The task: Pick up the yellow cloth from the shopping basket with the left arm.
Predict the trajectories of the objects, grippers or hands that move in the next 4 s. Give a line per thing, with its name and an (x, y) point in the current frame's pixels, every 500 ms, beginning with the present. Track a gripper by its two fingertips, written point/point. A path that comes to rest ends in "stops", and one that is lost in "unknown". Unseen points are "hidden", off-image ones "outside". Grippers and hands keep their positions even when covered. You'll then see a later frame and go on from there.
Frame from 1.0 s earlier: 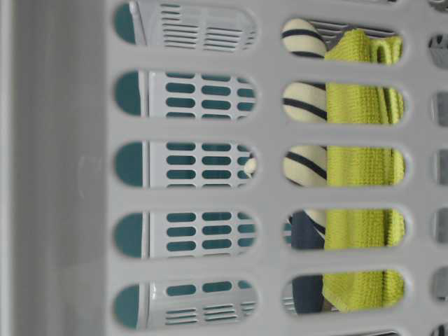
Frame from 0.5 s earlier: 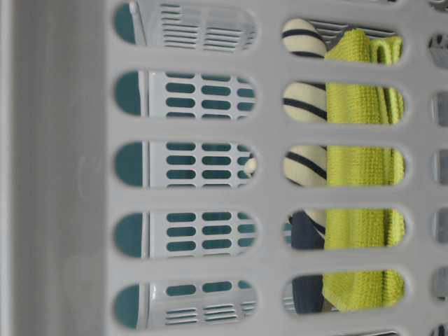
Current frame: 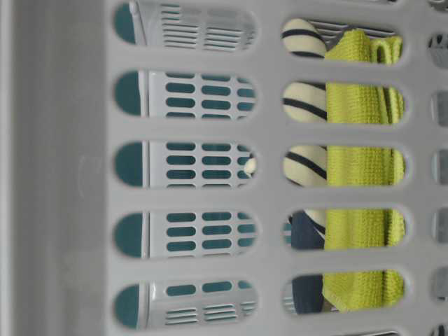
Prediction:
yellow cloth: (365, 171) (365, 171) (365, 171) (366, 177) (354, 190) hidden hidden hidden hidden
black robot gripper: outside (263, 187)/(265, 203) (366, 171)/(360, 196) (406, 174)/(401, 191) (367, 180)/(365, 195) outside outside outside outside

